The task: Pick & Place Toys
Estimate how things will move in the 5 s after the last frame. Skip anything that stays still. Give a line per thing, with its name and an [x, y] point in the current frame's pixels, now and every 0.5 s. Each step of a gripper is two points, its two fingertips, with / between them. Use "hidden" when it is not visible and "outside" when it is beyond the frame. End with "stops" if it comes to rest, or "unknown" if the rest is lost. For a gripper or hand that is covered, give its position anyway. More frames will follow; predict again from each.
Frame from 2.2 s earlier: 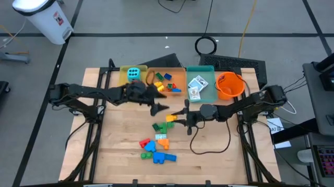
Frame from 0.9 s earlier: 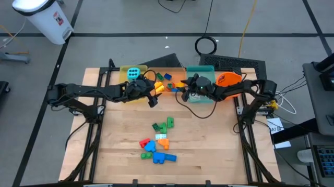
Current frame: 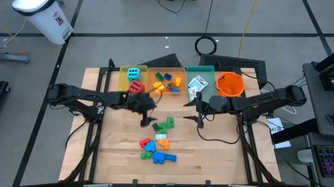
small dark green brick: [156, 127] [156, 127] hidden hidden [163, 117] [167, 113] [169, 113] [169, 112] [170, 110] [175, 105] [178, 90]
green toy block: [163, 128] [163, 128] [165, 126] [166, 124] [169, 122] stops
robot's left gripper: [157, 107]/[158, 119] [158, 119]/[156, 131] [158, 120]/[155, 131] [160, 124]/[159, 129] [164, 114]/[164, 119] [167, 109]/[167, 114] [169, 109]/[169, 114] [169, 109]/[169, 114] [171, 107]/[171, 116] [169, 97]/[170, 107] [168, 90]/[170, 99]
robot's right gripper: [184, 115]/[184, 106] [184, 117]/[184, 107] [185, 118]/[184, 108] [184, 116]/[184, 107] [180, 116]/[180, 107] [171, 117]/[171, 108] [169, 116]/[170, 107] [169, 113]/[170, 108] [170, 112]/[170, 108] [178, 107]/[178, 103] [178, 90]/[180, 87]

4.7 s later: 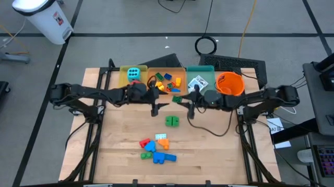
small dark green brick: [177, 99] [180, 84] [181, 88] stops
light blue brick: [161, 137] [161, 137] [161, 137] [161, 137] [161, 137] [161, 137] [161, 137] [164, 136] [178, 134] [187, 133] [187, 133]
red toy block: [145, 142] [145, 142] [145, 142] [145, 142] [145, 142] [146, 140] [149, 137] [154, 134] [168, 132] [176, 130] [176, 130]
robot's left gripper: [168, 93]/[169, 103] [168, 92]/[170, 101] [170, 91]/[172, 100] [164, 117]/[163, 127] [143, 136]/[143, 145] [142, 139]/[142, 149] [147, 129]/[148, 138] [150, 128]/[150, 134] [155, 126]/[155, 129] [162, 123]/[163, 130] [162, 123]/[163, 131]
robot's right gripper: [178, 101]/[179, 98] [179, 86]/[181, 84] [180, 88]/[183, 83] [183, 105]/[185, 97] [183, 109]/[185, 101] [183, 109]/[185, 101] [183, 109]/[185, 101] [184, 109]/[185, 102] [184, 110]/[185, 103] [183, 134]/[183, 125] [190, 139]/[189, 130]

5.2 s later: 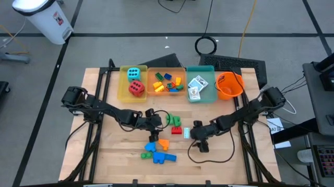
light blue brick: [187, 133] [182, 131] [182, 131] [182, 131] [181, 130] [181, 123] [179, 113] [177, 106] [176, 99] [166, 85] [158, 78]
red toy block: [176, 130] [172, 129] [171, 128] stops
robot's left gripper: [162, 123]/[163, 130] [162, 123]/[163, 130] [162, 123]/[163, 131] [162, 123]/[163, 131] [162, 123]/[164, 130] [173, 118]/[175, 126] [174, 108]/[178, 114] [174, 102]/[177, 107] [176, 100]/[177, 101] [164, 81]/[165, 82] [155, 76]/[156, 77]
robot's right gripper: [192, 145]/[190, 136] [183, 143]/[180, 135] [184, 133]/[181, 127] [184, 134]/[182, 129] [183, 132]/[182, 128] [182, 122]/[182, 119] [182, 114]/[182, 111] [179, 107]/[179, 104] [179, 106]/[179, 101] [188, 103]/[190, 95] [190, 99]/[192, 92]

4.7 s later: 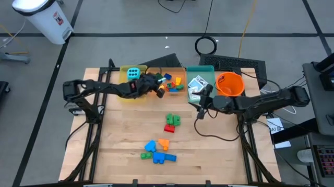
green toy block: [177, 121] [177, 121] [177, 121] [177, 121] [177, 121] [178, 119] [181, 105] [180, 103] [180, 102] [179, 102] [177, 104]
light blue brick: [162, 79] [155, 77] stops
robot's left gripper: [160, 80]/[161, 81] [153, 75]/[157, 77] [155, 77]/[161, 82] [160, 86]/[166, 92] [160, 87]/[166, 94] [160, 87]/[166, 93] [176, 99]/[179, 105] stops
robot's right gripper: [189, 101]/[192, 94] [189, 100]/[192, 93] [187, 103]/[189, 95] [175, 123]/[175, 111] [175, 128]/[174, 116] [177, 124]/[176, 116] [179, 107]/[180, 99] [177, 107]/[179, 99] [180, 104]/[182, 96] [178, 105]/[180, 97] [174, 108]/[176, 100]

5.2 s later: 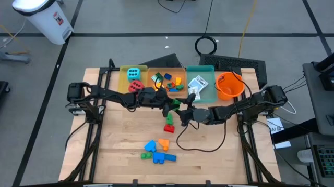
green toy block: [176, 104] [169, 83] [163, 77] [165, 80] stops
robot's left gripper: [178, 102]/[179, 105] [171, 83]/[173, 86] [163, 77]/[166, 79] [162, 76]/[169, 81] [156, 78]/[162, 84] [160, 88]/[165, 96] stops
robot's right gripper: [174, 108]/[176, 100] [183, 108]/[186, 97] [191, 102]/[195, 92] [190, 105]/[193, 95] [187, 108]/[190, 98] [171, 121]/[170, 112] [168, 122]/[168, 113] [170, 125]/[168, 117] [170, 122]/[167, 115] [169, 123]/[166, 117] [165, 121]/[166, 112]

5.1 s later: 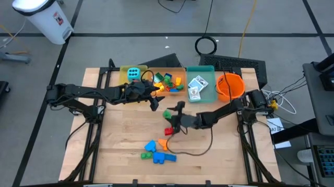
green toy block: [167, 115] [166, 115] [165, 116] [169, 111] [172, 106] [174, 100] [176, 100] [177, 99] [176, 106] hidden [181, 109]
robot's left gripper: [160, 88]/[165, 96] [160, 88]/[165, 96] [160, 88]/[165, 96] [160, 88]/[165, 96] [167, 96]/[172, 102] [172, 98]/[176, 104] [174, 101]/[175, 104] [175, 100]/[175, 101] [172, 87]/[172, 87] [172, 91]/[172, 92] [172, 92]/[172, 93]
robot's right gripper: [166, 118]/[167, 109] [167, 120]/[168, 112] [166, 120]/[168, 112] [168, 118]/[168, 114] [174, 109]/[175, 105] [174, 105]/[175, 102] [173, 106]/[173, 106] [173, 106]/[173, 106] [173, 107]/[173, 105] [176, 102]/[178, 98] [180, 113]/[182, 104]

